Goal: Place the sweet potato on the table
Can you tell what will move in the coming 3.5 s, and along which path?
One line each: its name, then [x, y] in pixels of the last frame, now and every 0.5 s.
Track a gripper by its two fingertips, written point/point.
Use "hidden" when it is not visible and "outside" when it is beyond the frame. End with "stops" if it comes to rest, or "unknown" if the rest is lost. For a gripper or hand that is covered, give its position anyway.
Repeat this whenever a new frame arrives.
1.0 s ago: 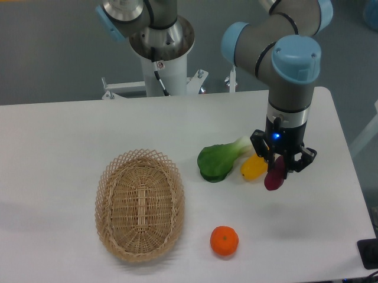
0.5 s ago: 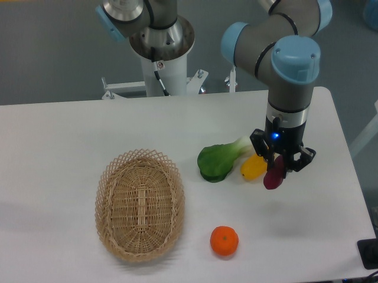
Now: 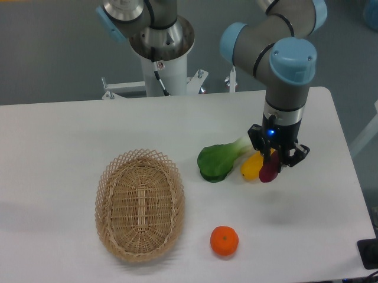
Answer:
purple sweet potato: [270, 166] [264, 175] [250, 188] [238, 193] [225, 199] stops
gripper: [280, 170]/[266, 162] [274, 178]/[261, 171] [255, 196]/[243, 189] [232, 203]/[221, 194] [229, 201]/[217, 191] [252, 211]/[224, 193] [301, 194]/[267, 177] [333, 164]/[299, 145]

